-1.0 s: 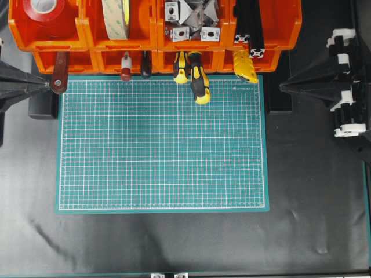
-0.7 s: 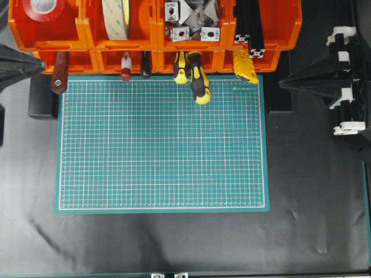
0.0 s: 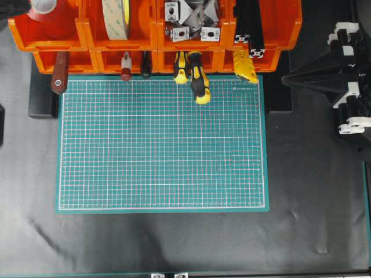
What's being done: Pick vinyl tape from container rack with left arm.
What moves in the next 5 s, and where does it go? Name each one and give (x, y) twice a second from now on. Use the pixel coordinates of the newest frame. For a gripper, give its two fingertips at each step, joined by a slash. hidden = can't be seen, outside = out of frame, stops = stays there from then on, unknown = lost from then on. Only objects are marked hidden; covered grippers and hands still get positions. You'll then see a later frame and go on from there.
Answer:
red vinyl tape roll: (44, 5) (44, 5) (44, 5) (44, 5) (44, 5) (45, 5) (54, 20) (83, 68) hidden hidden hidden
robot's left gripper: (34, 6)/(35, 11) (42, 9)/(42, 14) outside/(46, 30) outside/(53, 44) outside/(58, 43) (55, 12)/(56, 31) outside/(46, 8) (105, 104)/(102, 121) (136, 153)/(133, 165) (140, 145)/(138, 156) (145, 149)/(143, 160)
robot's right gripper: (290, 81)/(289, 74) (290, 83)/(289, 75) (290, 86)/(289, 79) (290, 88)/(289, 81) stops

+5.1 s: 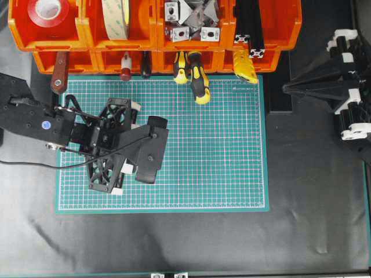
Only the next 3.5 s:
robot's left gripper: (146, 150)/(143, 161) (150, 136)/(142, 177) (128, 125)/(122, 170) (56, 103)/(45, 153) outside (0, 69)/outside (5, 71)/outside (7, 72)/outside
robot's right gripper: (291, 90)/(290, 83) (291, 90)/(290, 83) (292, 90)/(291, 83) (293, 89)/(292, 82) (293, 90)/(292, 82) (299, 87)/(297, 80) (304, 84)/(303, 77) (307, 93)/(306, 85)

